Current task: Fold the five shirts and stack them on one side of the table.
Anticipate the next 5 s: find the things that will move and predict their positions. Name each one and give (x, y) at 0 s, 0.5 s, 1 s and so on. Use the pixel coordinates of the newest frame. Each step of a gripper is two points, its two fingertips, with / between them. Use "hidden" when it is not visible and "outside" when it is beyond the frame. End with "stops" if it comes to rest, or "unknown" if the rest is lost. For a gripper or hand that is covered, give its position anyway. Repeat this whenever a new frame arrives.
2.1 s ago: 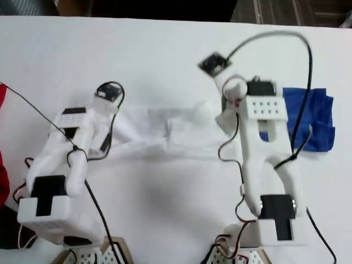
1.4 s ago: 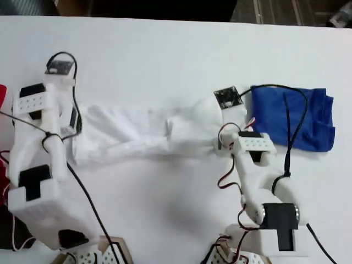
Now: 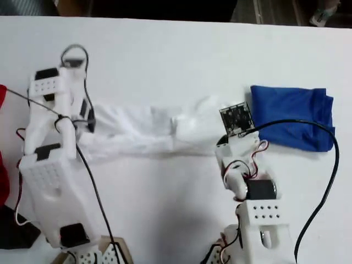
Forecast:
white shirt: (153, 132) (153, 132) (153, 132) (153, 132) (154, 132) (154, 132) (151, 130) (163, 128) (178, 128) (183, 129) (184, 129)
left gripper: (92, 131)/(72, 127) (87, 133)/(72, 129) (86, 133)/(71, 129) (89, 134)/(68, 129) (89, 134)/(70, 130) (83, 128)/(77, 127) (96, 112)/(90, 110) (155, 110)/(151, 107) (206, 122)/(202, 118) (208, 123)/(200, 115) (171, 104)/(154, 95)
right gripper: (232, 151)/(239, 148) (229, 150)/(236, 147) (230, 146)/(237, 144) (230, 146)/(237, 144) (230, 146)/(237, 144) (232, 145)/(239, 143) (244, 143)/(250, 143) (267, 142)/(273, 143) (279, 141)/(285, 143) (279, 141)/(285, 143) (273, 138)/(280, 139)

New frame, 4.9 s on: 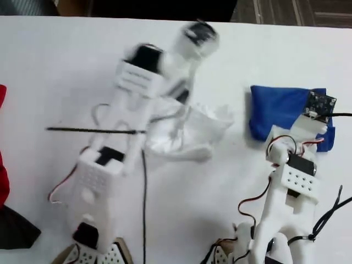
white shirt: (184, 129) (184, 129) (184, 129) (184, 129) (184, 132) (185, 141) (186, 141) (186, 141) (189, 132) (189, 126) (186, 125)
left gripper: (184, 103)/(166, 94) (120, 108)/(107, 102) (57, 112)/(47, 111) (39, 131)/(30, 133) (55, 160)/(47, 162) stops
right gripper: (279, 141)/(285, 143) (249, 123)/(256, 123) (219, 105)/(226, 103) (202, 101)/(209, 97) (202, 122)/(208, 117) (210, 148)/(217, 143) (228, 120)/(234, 116) (223, 126)/(229, 122) (224, 112)/(230, 107) (221, 102)/(227, 98) (211, 100)/(218, 96)

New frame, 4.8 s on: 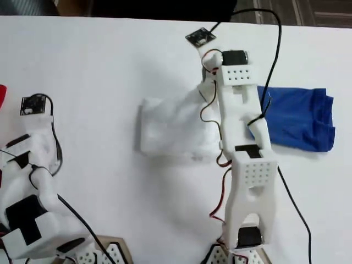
white shirt: (186, 125) (186, 125) (186, 127) (187, 128) (188, 130) (189, 131) (189, 131) (189, 131) (189, 131) (188, 132) (199, 128)
right gripper: (215, 101)/(221, 97) (206, 98)/(214, 94) (202, 127)/(210, 122) (210, 120)/(217, 115) (217, 113)/(224, 109) (222, 109)/(230, 105) (212, 124)/(226, 117) (207, 133)/(224, 125) (207, 137)/(223, 128) (207, 140)/(220, 130) (218, 136)/(229, 126)

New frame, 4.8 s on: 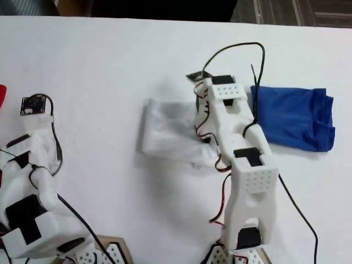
white shirt: (187, 133) (217, 122) (246, 111) (276, 101) (278, 96) (279, 91) (281, 71) (298, 86) (288, 81) (281, 87) (294, 103)
right gripper: (206, 141)/(219, 130) (235, 127)/(245, 119) (264, 113)/(271, 107) (293, 98)/(297, 95) (292, 92)/(297, 89) (292, 86)/(296, 82) (298, 72)/(302, 68) (306, 86)/(310, 82) (289, 79)/(294, 76) (287, 86)/(291, 82) (310, 103)/(314, 100)

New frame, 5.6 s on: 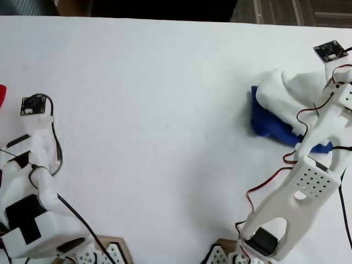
right gripper: (318, 109)/(323, 104) (294, 96)/(300, 90) (270, 98)/(277, 92) (263, 102)/(271, 95) (269, 105)/(276, 96) (274, 108)/(281, 97) (276, 110)/(284, 98) (273, 108)/(281, 98) (268, 104)/(275, 96) (259, 107)/(266, 101) (238, 134)/(244, 127)

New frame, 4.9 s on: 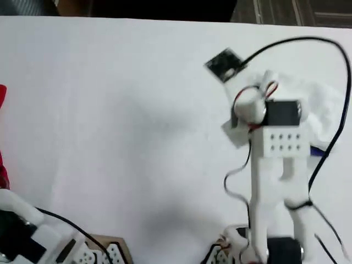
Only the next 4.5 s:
red shirt: (2, 153) (3, 147) (9, 157) (43, 148) (77, 152) (92, 152) stops
left gripper: outside outside (22, 152)/(16, 153) (87, 129)/(81, 125) (114, 131)/(109, 127) (82, 145)/(68, 136) (59, 181)/(43, 171) (42, 200)/(29, 188) (48, 205)/(35, 193) (45, 204)/(38, 199)
right gripper: (241, 129)/(247, 123) (225, 153)/(232, 147) (224, 152)/(230, 146) (250, 151)/(257, 147) (255, 151)/(262, 147) (230, 163)/(236, 158) (190, 182)/(193, 174) (172, 191)/(175, 182) stops

